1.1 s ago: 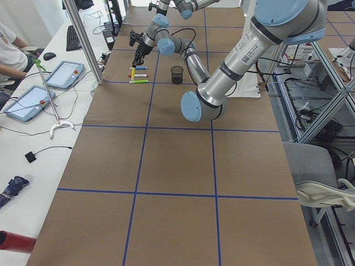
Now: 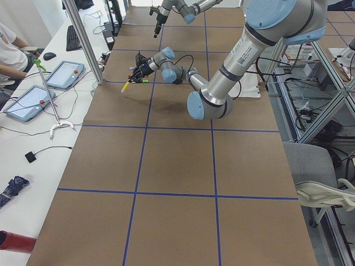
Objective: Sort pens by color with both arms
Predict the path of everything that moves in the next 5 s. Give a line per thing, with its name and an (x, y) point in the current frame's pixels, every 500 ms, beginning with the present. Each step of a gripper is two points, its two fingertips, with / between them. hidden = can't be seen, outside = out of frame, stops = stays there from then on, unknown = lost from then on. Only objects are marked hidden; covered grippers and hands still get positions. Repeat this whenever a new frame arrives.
yellow highlighter pen: (126, 85) (126, 85) (132, 88) (134, 87) (134, 84) stops
robot's left gripper: (129, 82)/(129, 80) (129, 81)/(129, 79) (131, 82)/(131, 79) (137, 80)/(139, 71) (139, 91)/(143, 83) (135, 123)/(142, 113) (138, 151)/(146, 137) (141, 163)/(147, 146) (144, 170)/(151, 152) (147, 168)/(154, 151) (146, 167)/(152, 149)
robot's right gripper: (155, 38)/(156, 33) (155, 38)/(156, 33) (156, 38)/(156, 33) (156, 39)/(157, 34) (156, 37)/(158, 33) (158, 28)/(160, 23) (164, 11)/(165, 7) (169, 6)/(169, 2) (171, 2)/outside stops

